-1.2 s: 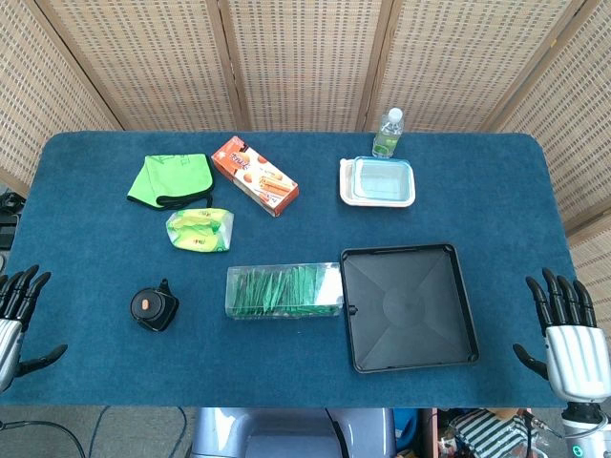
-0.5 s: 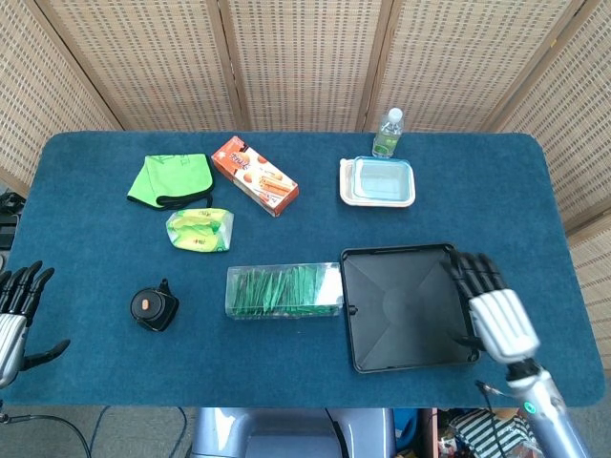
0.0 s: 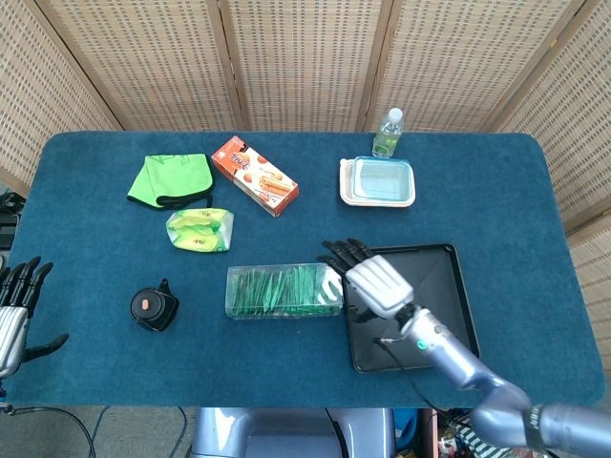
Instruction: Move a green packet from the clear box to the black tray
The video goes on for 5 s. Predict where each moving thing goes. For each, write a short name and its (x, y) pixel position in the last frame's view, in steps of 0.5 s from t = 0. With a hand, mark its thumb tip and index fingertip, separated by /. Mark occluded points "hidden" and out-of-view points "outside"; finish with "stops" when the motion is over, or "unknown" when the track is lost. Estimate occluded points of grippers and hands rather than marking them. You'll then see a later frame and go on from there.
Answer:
clear box lid: (284, 286) (284, 286) (284, 286) (282, 280) (279, 262) (280, 242) stops
left robot hand: (68, 335)/(52, 263) (66, 333)/(50, 261) (63, 332)/(44, 259) stops
right robot hand: (352, 320)/(319, 258) (316, 319)/(277, 266) (304, 314)/(272, 264) (297, 298)/(277, 263) (298, 265)/(282, 232) (310, 238)/(297, 200) (301, 261)/(279, 219) (293, 287)/(269, 264) (289, 289)/(269, 271) (292, 291)/(274, 273) (293, 292)/(276, 275)

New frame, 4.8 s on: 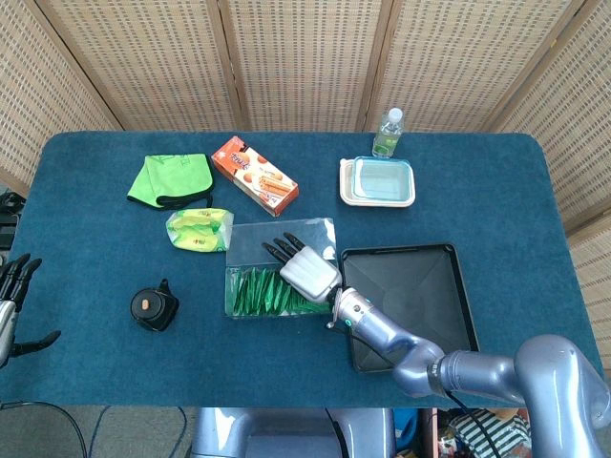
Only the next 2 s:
green packet: (292, 290) (292, 290) (286, 289) (316, 269) (368, 277)
right robot hand: (294, 292)/(277, 275) (291, 292)/(274, 275) (288, 287)/(271, 268) (329, 267)/(317, 246) (386, 274)/(377, 253)

